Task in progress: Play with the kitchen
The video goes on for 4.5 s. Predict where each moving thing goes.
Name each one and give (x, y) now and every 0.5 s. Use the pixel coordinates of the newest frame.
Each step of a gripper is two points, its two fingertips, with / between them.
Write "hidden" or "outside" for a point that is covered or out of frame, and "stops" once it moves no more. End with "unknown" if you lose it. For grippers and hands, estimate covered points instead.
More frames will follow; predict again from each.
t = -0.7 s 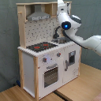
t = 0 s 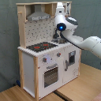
gripper: (59, 6)/(58, 15) (58, 6)/(56, 15) (57, 10)/(57, 10) (57, 11)/(57, 11) (55, 10)/(55, 10) (59, 9)/(59, 9) (62, 11)/(62, 11) (66, 12)/(66, 12) (70, 11)/(70, 11) (70, 11)/(70, 11)

